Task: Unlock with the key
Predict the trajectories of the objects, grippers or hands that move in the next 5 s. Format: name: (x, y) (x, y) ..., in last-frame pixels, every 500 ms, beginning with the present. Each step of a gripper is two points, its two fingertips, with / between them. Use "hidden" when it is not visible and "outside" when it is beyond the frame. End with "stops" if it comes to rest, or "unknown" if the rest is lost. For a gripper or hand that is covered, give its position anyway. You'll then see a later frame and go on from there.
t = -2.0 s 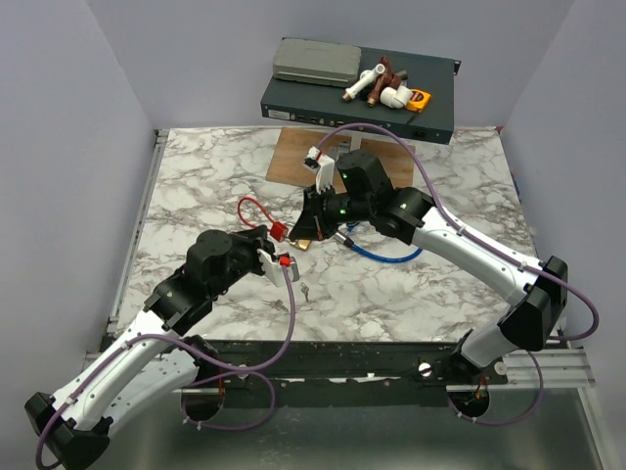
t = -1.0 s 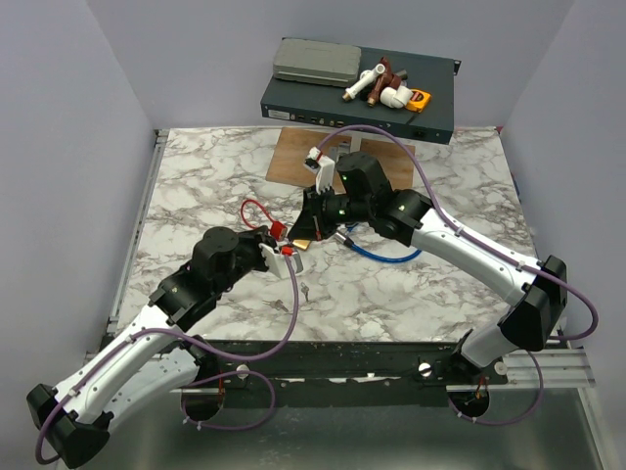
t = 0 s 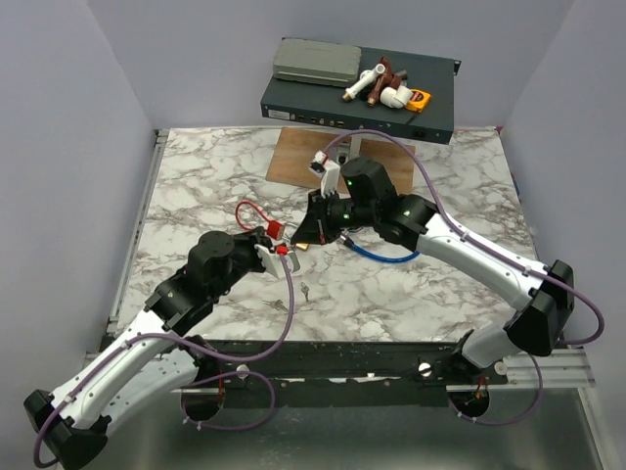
red cable padlock: (260, 221) (272, 251) hidden (277, 282) stops
small silver key with ring: (291, 244) (319, 263) (330, 263) (328, 262) (321, 258) (317, 258) (315, 259) stops
robot's left gripper: (263, 229)/(263, 230) (273, 259)/(273, 260) (278, 281)/(278, 288) (277, 231)/(284, 261) (308, 245)/(308, 273) (312, 249)/(310, 270) (312, 251)/(312, 253) stops
robot's right gripper: (293, 240)/(293, 240) (321, 261)/(321, 261) (332, 259)/(333, 258) (330, 259)/(330, 259) (319, 251)/(320, 251) (316, 253)/(316, 253) (314, 255)/(314, 255) (311, 255)/(314, 249) (315, 267)/(321, 251) (306, 259)/(310, 244) (304, 264)/(306, 255)

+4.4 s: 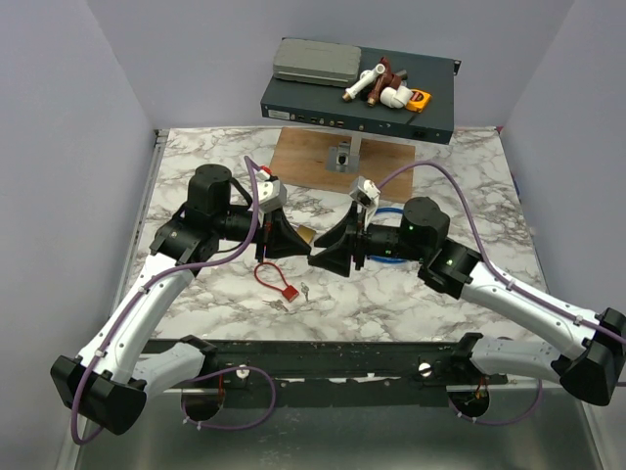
red cable padlock: (277, 282) (277, 282) (277, 282) (277, 282) (277, 282) (277, 282) (279, 280) (284, 275) (289, 270) (297, 271) (310, 281)
small silver key with ring: (310, 258) (311, 257) (313, 258) (315, 260) (322, 264) (338, 267) (349, 264) (352, 261) (354, 258) (362, 254) (375, 247)
robot's left gripper: (311, 249)/(311, 249) (312, 248)/(312, 249) (312, 248)/(312, 249) (312, 247)/(312, 247) (301, 221)/(304, 259) (289, 252)/(274, 285) (297, 275)/(277, 296) (293, 281)/(278, 297) (296, 282)/(290, 290) (326, 270)/(322, 279) (338, 284)/(336, 293)
robot's right gripper: (309, 260)/(313, 244) (304, 265)/(306, 252) (307, 258)/(307, 257) (314, 254)/(314, 254) (320, 259)/(320, 259) (340, 261)/(340, 261) (351, 258)/(351, 258) (354, 250)/(354, 250) (355, 249)/(355, 249) (361, 247)/(361, 247) (387, 236)/(388, 236)

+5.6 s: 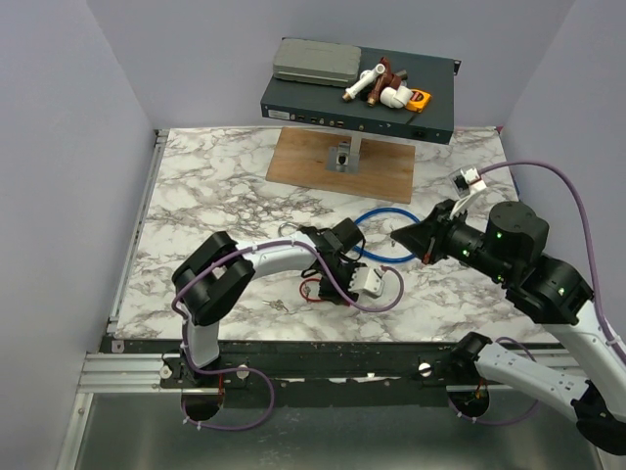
red cable padlock: (326, 293) (326, 293) (326, 293) (304, 262) (264, 250) (258, 225) (261, 213) (259, 215) stops
small silver key with ring: (392, 239) (391, 234) (390, 227) (372, 212) (343, 228) (323, 245) (310, 251) (306, 247) (303, 244) (300, 243) (298, 243)
robot's left gripper: (344, 289)/(339, 304) (349, 284)/(341, 308) (347, 296)/(346, 303) (335, 257)/(334, 267) (285, 251)/(283, 264) (282, 217)/(282, 228) (288, 214)/(287, 225) (286, 220)/(285, 231) stops
robot's right gripper: (393, 231)/(393, 231) (393, 227)/(393, 227) (391, 222)/(391, 222) (374, 213)/(374, 213) (341, 223)/(341, 223) (322, 239)/(322, 239) (306, 247)/(306, 247) (305, 241)/(305, 240) (302, 239)/(302, 239) (298, 238)/(298, 237) (296, 238)/(296, 238)

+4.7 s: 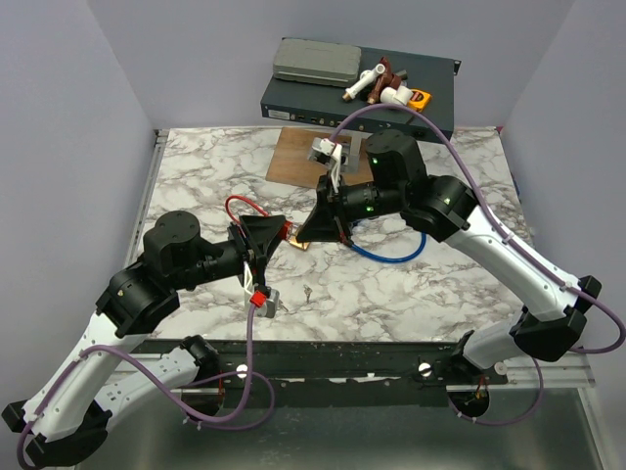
small silver key with ring: (298, 243) (297, 243) (296, 245) (295, 245) (295, 246) (294, 248) (291, 249) (286, 244) (286, 244) hidden hidden
robot's right gripper: (297, 238)/(297, 238) (296, 239)/(296, 238) (294, 240)/(294, 240) (292, 241)/(293, 241) (291, 243)/(292, 243) (291, 245)/(291, 245) (288, 246)/(288, 246) (282, 240)/(282, 239) (276, 246)/(282, 238) (279, 236)/(293, 218) (278, 232)/(289, 218)

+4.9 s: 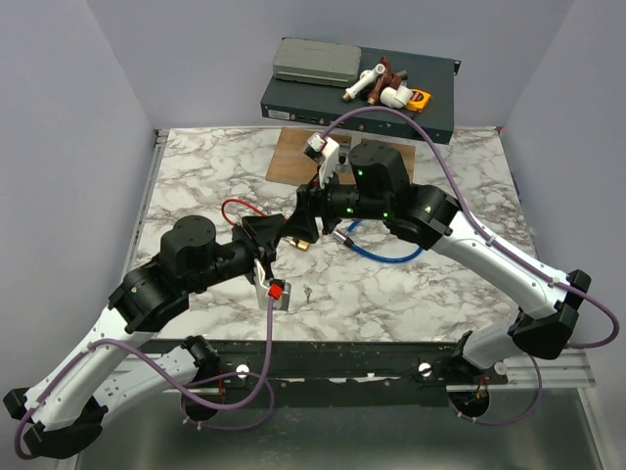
red cable padlock: (256, 219) (259, 220) (267, 236) (273, 247) (272, 247) (271, 250) (272, 252) stops
robot's left gripper: (284, 221)/(283, 232) (285, 219)/(285, 231) (281, 204)/(288, 256) (290, 229)/(288, 270) (294, 247)/(293, 259) (291, 259)/(291, 260) stops
robot's right gripper: (279, 231)/(292, 215) (280, 228)/(281, 227) (295, 242)/(296, 238) (301, 250)/(302, 245) (296, 246)/(297, 242) (292, 256)/(294, 237) (323, 242)/(326, 225) (310, 254)/(312, 241) (310, 253)/(311, 244) (310, 249)/(311, 249) (306, 250)/(306, 249)

